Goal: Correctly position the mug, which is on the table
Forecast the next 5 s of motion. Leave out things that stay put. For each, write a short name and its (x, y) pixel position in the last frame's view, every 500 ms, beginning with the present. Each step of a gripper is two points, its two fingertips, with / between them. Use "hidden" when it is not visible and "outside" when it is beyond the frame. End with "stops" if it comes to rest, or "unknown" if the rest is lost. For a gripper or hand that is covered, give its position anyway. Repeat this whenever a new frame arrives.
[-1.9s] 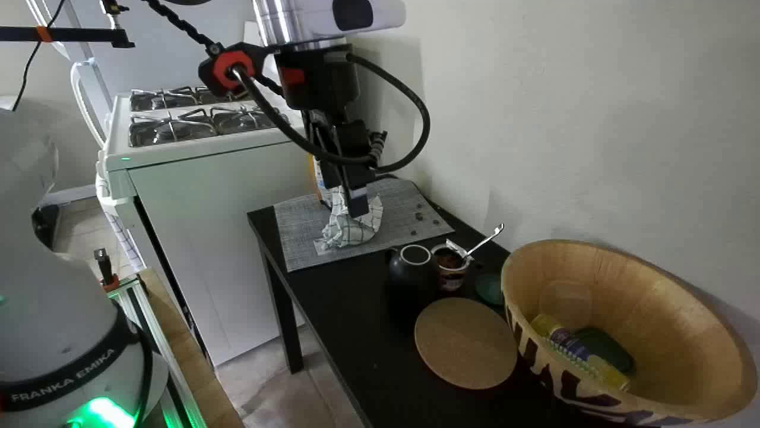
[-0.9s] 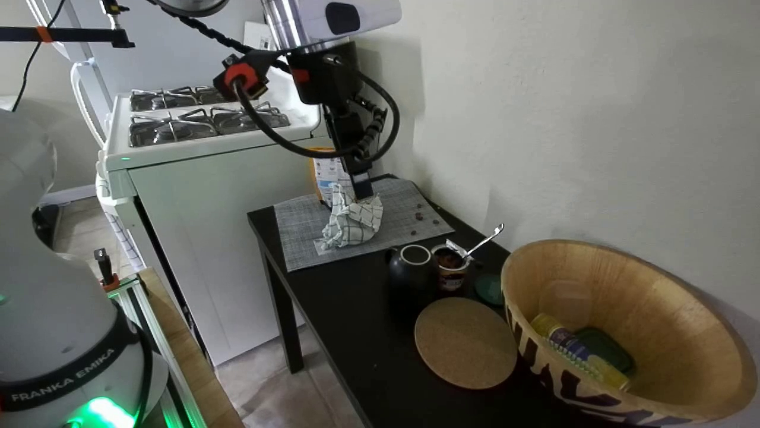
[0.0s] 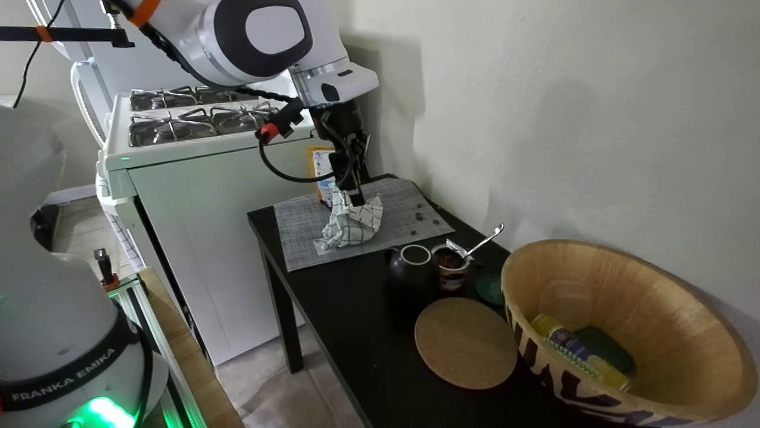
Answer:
gripper: (362, 204)/(366, 181) (363, 210)/(371, 192) (349, 233)/(358, 217) (349, 242)/(362, 223) (355, 248)/(372, 230) (377, 253)/(395, 236) (380, 260)/(397, 243) (384, 268)/(400, 250) (391, 272)/(403, 258) (399, 268)/(401, 265) (390, 261)/(395, 256)

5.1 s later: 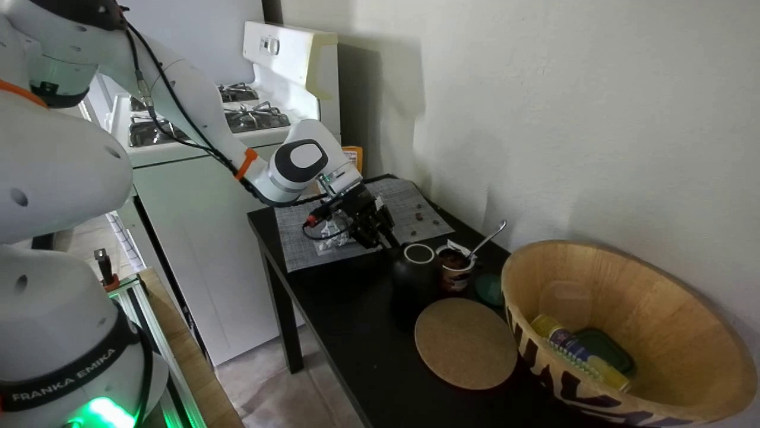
black mug: (416, 271) (416, 271) (416, 271) (415, 272) (414, 274) (413, 276) (412, 278) (414, 278) (413, 277) (407, 266) (400, 253)
gripper: (389, 258)/(396, 250) (389, 254)/(406, 236) (392, 264)/(413, 246) (385, 273)/(410, 255) (377, 284)/(405, 266) (372, 285)/(400, 267) (376, 284)/(402, 267) (389, 283)/(399, 276) (391, 281)/(398, 277) (383, 265)/(389, 261) (378, 251)/(384, 246)

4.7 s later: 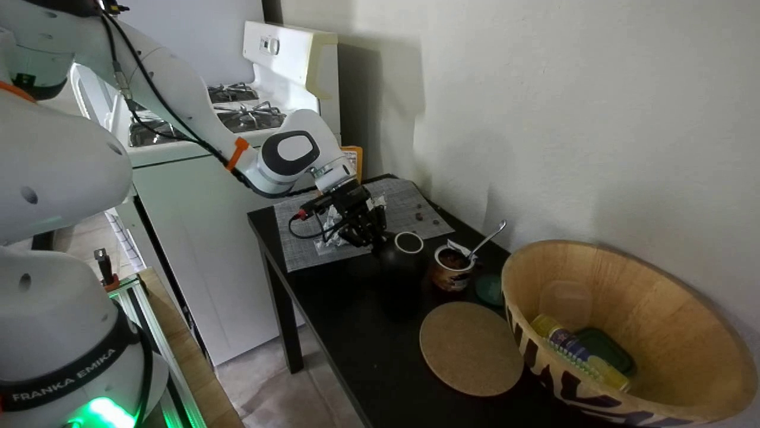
black mug: (404, 258) (398, 249) (388, 236) (374, 225) (377, 228) (378, 228) (385, 234) (386, 233) (386, 233) (389, 237) (393, 239)
gripper: (380, 258)/(385, 253) (379, 243)/(384, 238) (379, 221)/(385, 215) (369, 212)/(374, 206) (377, 218)/(383, 211) (376, 215)/(382, 209) (382, 223)/(389, 216) (382, 222)/(390, 217) (381, 207)/(389, 203) (382, 214)/(391, 211) (394, 216)/(403, 213)

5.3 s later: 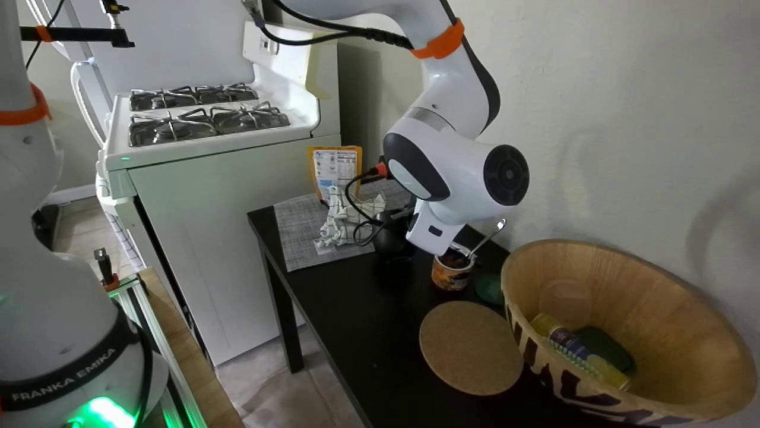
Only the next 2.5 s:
black mug: (395, 239) (392, 243) (386, 249) stops
gripper: (400, 218)/(408, 215) (408, 245)/(416, 241) (403, 270)/(411, 266) (404, 271)/(414, 265) (389, 276)/(415, 259) (395, 267)/(424, 244)

